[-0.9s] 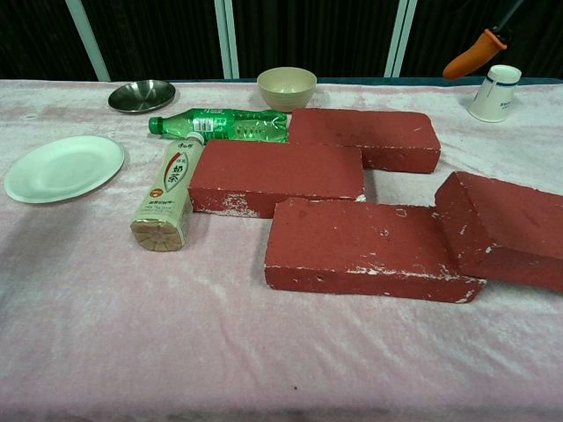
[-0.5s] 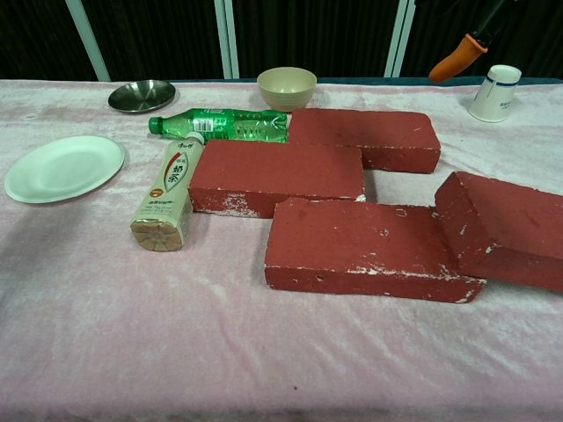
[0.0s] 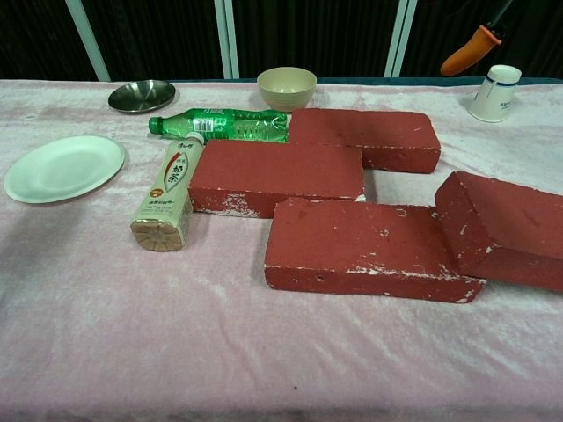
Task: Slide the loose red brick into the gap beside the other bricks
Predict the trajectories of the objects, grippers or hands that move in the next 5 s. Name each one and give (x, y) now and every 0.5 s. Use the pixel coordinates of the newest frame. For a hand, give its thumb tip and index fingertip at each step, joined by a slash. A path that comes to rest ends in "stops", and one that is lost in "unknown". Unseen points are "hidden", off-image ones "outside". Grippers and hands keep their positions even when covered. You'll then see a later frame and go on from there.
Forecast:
red brick: (530, 234) (530, 234) (530, 234) (530, 234) (530, 234) (530, 234) (530, 234) (531, 233) (530, 232) (527, 231) (532, 203)
robot hand with orange fingertips: (443, 70)/(407, 0) (498, 94)/(436, 10) (549, 69)/(532, 0) outside (561, 207)/(558, 164) (561, 235)/(539, 173) (561, 244)/(530, 173) (561, 253)/(525, 176) (561, 257)/(522, 178) (561, 255)/(517, 182) (561, 223)/(525, 154)

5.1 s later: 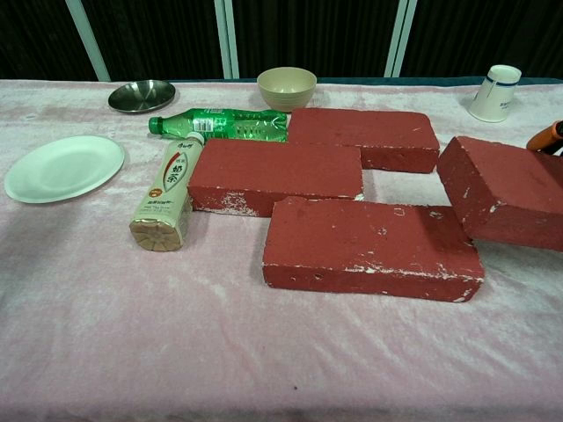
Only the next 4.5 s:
red brick: (533, 196) (531, 148) (510, 159) (495, 166) (482, 170) (470, 171) (462, 171) (457, 173) (453, 188) (452, 191)
robot hand with orange fingertips: (561, 215)/(528, 147) (561, 165)/(530, 103) (521, 176)/(497, 116) (498, 183)/(476, 123) (479, 188)/(458, 127) (464, 189)/(444, 129) (454, 188)/(435, 129) (447, 190)/(430, 131) (449, 196)/(427, 130) (461, 164)/(437, 89)

